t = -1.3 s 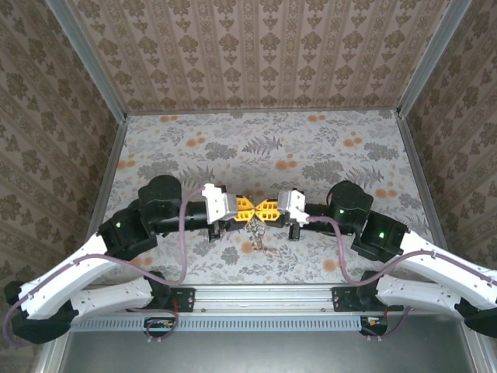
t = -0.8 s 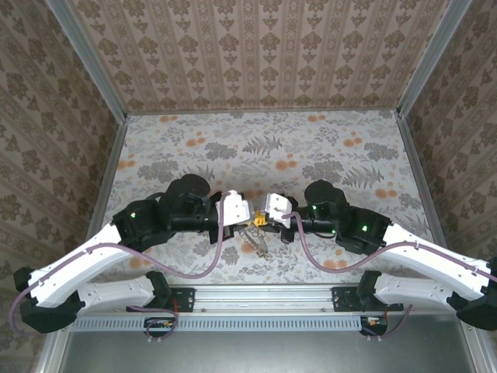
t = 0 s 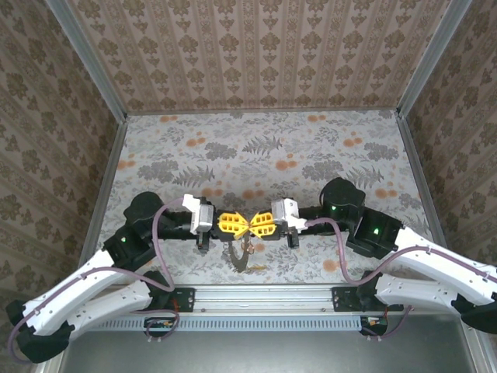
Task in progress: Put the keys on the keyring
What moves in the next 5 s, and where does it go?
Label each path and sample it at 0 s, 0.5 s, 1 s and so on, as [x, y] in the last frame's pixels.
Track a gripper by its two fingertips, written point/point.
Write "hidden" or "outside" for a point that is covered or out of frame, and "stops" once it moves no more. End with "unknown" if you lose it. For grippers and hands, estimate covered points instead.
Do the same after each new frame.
large metal keyring disc: [239, 248] [243, 245] [248, 241] [249, 240] [244, 245] [252, 239] [246, 241] [249, 238] [246, 243] [247, 233] [249, 219]
key with blue tag: hidden [260, 223] [258, 226] [254, 230] hidden hidden hidden hidden hidden [256, 220] [249, 213]
key with yellow tag: [256, 268] [229, 276] [242, 275] [250, 274] [246, 274] [264, 270] [250, 268] [260, 262] [257, 268] [261, 258] [262, 243]
robot's left gripper: [249, 226]/[249, 226] [248, 222]/[248, 222] [246, 222]/[246, 222] [249, 220]/[249, 220] [250, 221]/[250, 221] [250, 220]/[250, 220] [254, 218]/[254, 218] [251, 217]/[251, 217] [248, 222]/[248, 222] [249, 214]/[249, 214] [239, 208]/[239, 208]
robot's right gripper: [248, 230]/[248, 226] [251, 229]/[250, 221] [254, 229]/[254, 219] [256, 227]/[256, 216] [249, 226]/[250, 220] [252, 224]/[252, 220] [253, 221]/[253, 220] [250, 220]/[250, 219] [250, 226]/[250, 222] [250, 226]/[251, 216] [278, 193]/[295, 179]

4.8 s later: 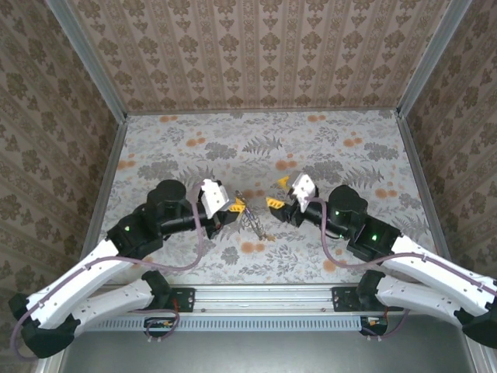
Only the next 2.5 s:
large metal keyring disc: [250, 214] [247, 227] [250, 224] [253, 220] [256, 217] [256, 217]
key with blue tag: [249, 213] hidden hidden hidden [269, 197] [269, 197]
key with yellow tag: [269, 238] [252, 252] [258, 247] [264, 243] [270, 239] [270, 239]
robot's left gripper: [243, 206]/[243, 206] [246, 207]/[246, 207] [262, 194]/[262, 194] [236, 174]/[258, 188] [154, 190]/[184, 189] [147, 182]/[175, 180]
robot's right gripper: [267, 198]/[278, 182] [281, 196]/[302, 182] [286, 189]/[312, 175] [298, 183]/[326, 172] [325, 182]/[353, 179] [332, 179]/[359, 178]

